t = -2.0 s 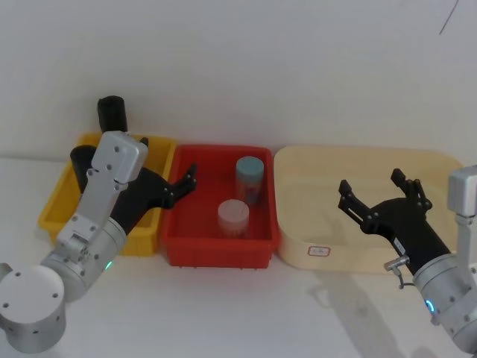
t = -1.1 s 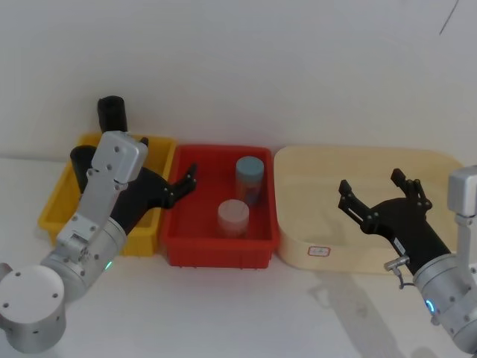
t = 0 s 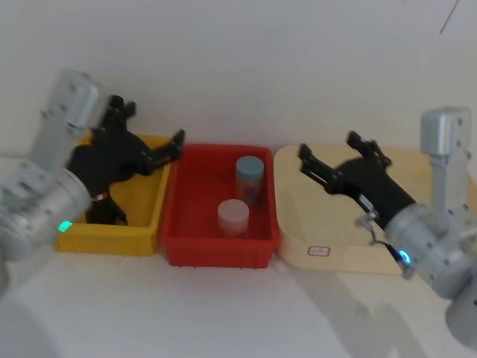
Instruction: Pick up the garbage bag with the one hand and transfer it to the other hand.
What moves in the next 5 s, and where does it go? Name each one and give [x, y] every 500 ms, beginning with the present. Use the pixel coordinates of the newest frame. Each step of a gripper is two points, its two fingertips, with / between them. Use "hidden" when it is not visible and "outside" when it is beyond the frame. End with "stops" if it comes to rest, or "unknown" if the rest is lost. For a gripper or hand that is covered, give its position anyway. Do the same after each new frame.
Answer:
robot's left gripper: [140, 103]/[187, 133] [66, 77]/[114, 108] [31, 95]/[77, 123] [30, 126]/[72, 150] [39, 143]/[78, 165] [60, 146]/[96, 168] [74, 151]/[109, 172] [95, 156]/[128, 177] [100, 158]/[132, 179] stops
robot's right gripper: [304, 147]/[350, 133] [251, 123]/[297, 109] [225, 134]/[270, 119] [215, 152]/[258, 138] [211, 168]/[253, 153] [207, 175]/[248, 159] [208, 180]/[248, 165] [210, 184]/[249, 169] [207, 192]/[245, 178] [210, 204]/[247, 187] [213, 212]/[249, 194]

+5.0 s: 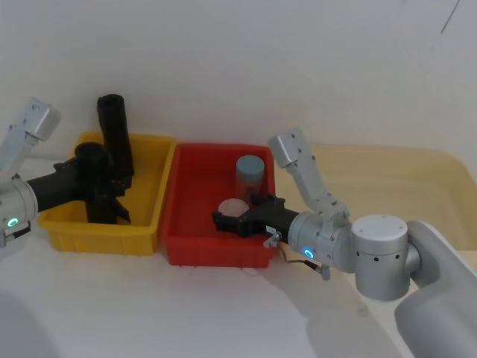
black garbage bag roll with red label: [98, 186] [98, 186] [101, 186] [102, 185] [107, 160] [118, 100] [129, 41] [177, 31] [235, 69] [270, 92] [277, 96]
pink-lidded toothpick jar: [233, 219] [233, 219] [232, 219] [232, 218] [244, 198] [274, 149] [304, 100] [366, 110] [382, 146] [383, 161] [368, 171]
robot's left gripper: [100, 159]/[132, 179] [100, 159]/[132, 179] [106, 162]/[127, 175] [108, 163]/[124, 174] [113, 144]/[128, 155] [116, 81]/[133, 94] [134, 4]/[155, 19] outside/[202, 2] [245, 35]/[261, 44] [281, 62]/[296, 70] [288, 66]/[303, 74]
robot's right gripper: [213, 212]/[249, 194] [211, 214]/[245, 196] [215, 211]/[238, 199] [214, 212]/[237, 199] [214, 197]/[238, 184] [230, 138]/[256, 124] [288, 82]/[318, 68] [350, 90]/[381, 80] [367, 124]/[396, 118] [371, 140]/[399, 136] [370, 146]/[402, 141]

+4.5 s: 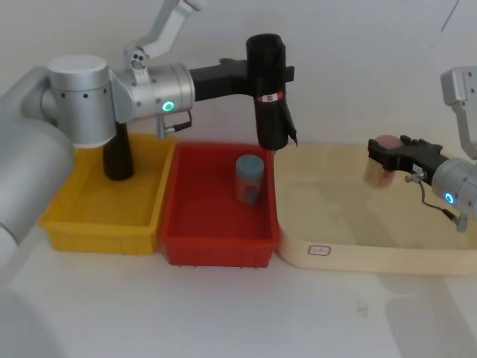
black garbage bag roll with red label: [270, 92] [277, 96] [284, 100] [292, 106] [300, 113] [306, 120] [304, 126] [296, 126] [296, 124] [299, 123] [302, 123]
pink-lidded toothpick jar: [383, 161] [368, 171] [353, 181] [351, 184] stops
robot's left gripper: [281, 62]/[296, 70] [288, 66]/[303, 74] [294, 71]/[309, 78] [303, 77]/[318, 85] [311, 86]/[326, 94] [316, 91]/[331, 99] [316, 97]/[330, 106] [308, 99]/[322, 107] [308, 96]/[322, 104] [311, 95]/[325, 103] [314, 95]/[329, 103]
robot's right gripper: [371, 140]/[399, 136] [370, 146]/[402, 141] [366, 148]/[407, 142] [352, 142]/[393, 132] [325, 147]/[364, 131] [289, 163]/[323, 139] [268, 167]/[299, 139] [287, 157]/[319, 130] [293, 154]/[326, 130] [294, 142]/[328, 122] [291, 140]/[325, 123]

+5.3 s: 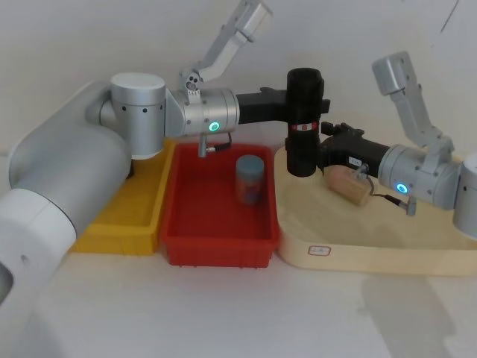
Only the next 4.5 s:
black garbage bag roll with red label: [304, 122] [304, 121] [305, 120] [303, 122] [302, 122] [323, 120] [364, 135] [388, 163] [414, 199] [425, 213]
robot's left gripper: [316, 95]/[330, 103] [316, 93]/[331, 101] [317, 93]/[331, 101] [317, 93]/[332, 101] [313, 90]/[338, 104] [308, 88]/[341, 106] stops
robot's right gripper: [286, 140]/[320, 123] [274, 138]/[308, 122] [270, 138]/[300, 123] [274, 134]/[292, 126] [274, 135]/[291, 126] [298, 131]/[316, 125] [339, 131]/[359, 128] [379, 144]/[413, 143] [399, 153]/[440, 156] [405, 156]/[447, 160]

